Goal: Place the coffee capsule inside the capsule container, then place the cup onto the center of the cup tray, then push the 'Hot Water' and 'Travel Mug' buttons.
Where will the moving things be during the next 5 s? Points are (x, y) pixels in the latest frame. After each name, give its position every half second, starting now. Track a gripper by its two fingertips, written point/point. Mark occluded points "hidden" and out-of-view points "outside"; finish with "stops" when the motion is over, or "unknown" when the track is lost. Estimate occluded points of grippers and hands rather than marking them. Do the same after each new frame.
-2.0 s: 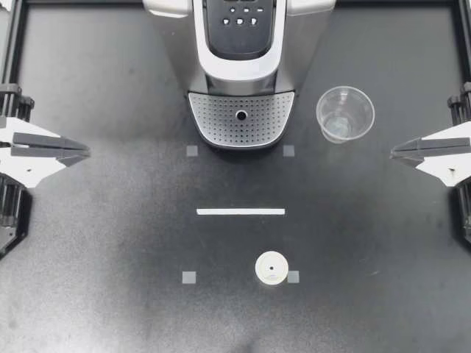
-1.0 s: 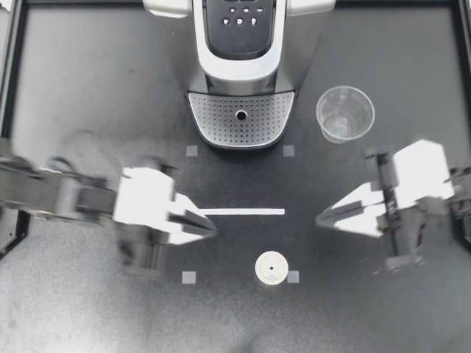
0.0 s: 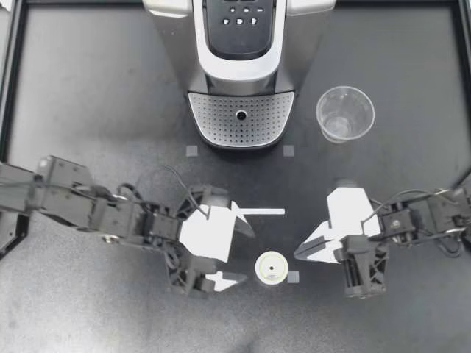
white coffee capsule: (272, 268) (272, 268) (272, 268) (272, 268) (269, 268) (268, 266) (260, 263) (241, 258) (237, 257) stops
robot's left gripper: (255, 230)/(245, 285) (266, 239)/(256, 293) (272, 242)/(262, 295) (277, 243)/(268, 296) (281, 245)/(272, 296) (277, 253)/(271, 288) (270, 251)/(264, 284) (247, 244)/(241, 278) stops
robot's right gripper: (299, 254)/(298, 252) (293, 257)/(293, 255) (291, 262)/(291, 260) (292, 267)/(291, 265) (288, 268)/(288, 266) (288, 268)/(287, 266) (288, 226)/(288, 223) (264, 126)/(264, 124) (252, 89)/(253, 87) (256, 73)/(257, 71) (261, 34)/(262, 32)

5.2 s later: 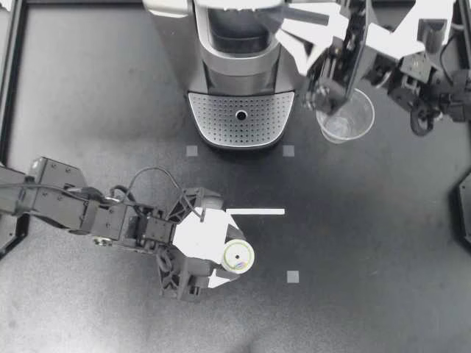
white coffee capsule: (238, 257) (238, 256) (242, 253) (247, 206) (245, 116) (239, 72) (234, 69) (237, 71) (239, 69) (240, 65) (240, 64)
coffee machine lid: (240, 25) (240, 18) (240, 11) stops
robot's left gripper: (245, 244)/(239, 278) (246, 243)/(239, 278) (247, 242)/(241, 277) (258, 201)/(248, 240) (249, 90)/(244, 133) (239, 57)/(241, 99) (237, 50)/(240, 92) (241, 55)/(243, 95) (239, 42)/(244, 103) (228, 72)/(236, 135) (198, 147)/(202, 182)
robot's right gripper: (265, 11)/(266, 9) outside outside outside outside outside outside outside outside outside outside

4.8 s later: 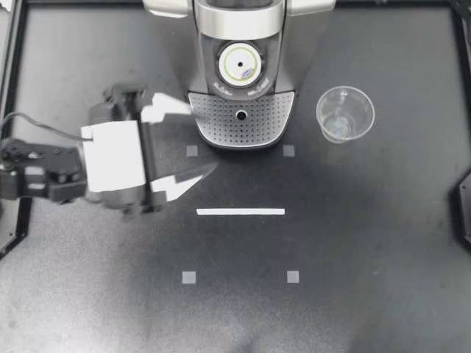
coffee machine lid: (240, 9) (240, 10) (240, 14) (240, 28) (240, 35) stops
robot's left gripper: (207, 114)/(215, 169) (195, 164)/(197, 195) (195, 164)/(196, 195) (194, 164)/(196, 194) (195, 165)/(196, 196) (195, 167)/(197, 197) (198, 171)/(199, 200) (200, 174)/(201, 202) stops
robot's right gripper: outside outside outside outside (281, 8)/(282, 6) (372, 80)/(373, 79) (395, 105)/(397, 105) (383, 114)/(397, 112) (371, 112)/(392, 110) (367, 114)/(386, 111) (367, 115)/(381, 113)

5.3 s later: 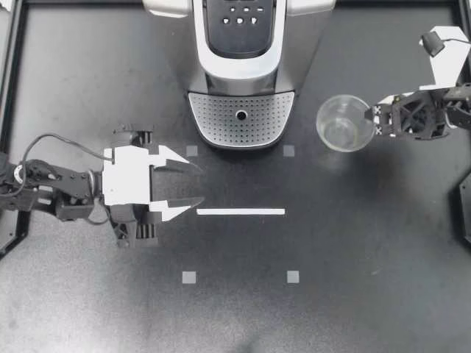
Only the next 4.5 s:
clear plastic cup: (345, 123) (317, 122) (275, 111) (257, 105) (254, 104) stops
robot's left gripper: (199, 174)/(201, 203) (199, 174)/(200, 203) (194, 176)/(195, 204) (190, 178)/(190, 205) (189, 178)/(190, 205) (190, 179)/(190, 206) (190, 179)/(190, 206) (189, 178)/(190, 205) (189, 178)/(191, 205) (197, 187)/(196, 217)
robot's right gripper: (372, 112)/(375, 112) (341, 109)/(342, 109) (298, 96)/(300, 96) (280, 92)/(282, 92) (283, 95)/(285, 95) (285, 97)/(287, 97) (276, 95)/(292, 92) (283, 91)/(303, 88) (313, 139)/(325, 117) (298, 188)/(299, 155)

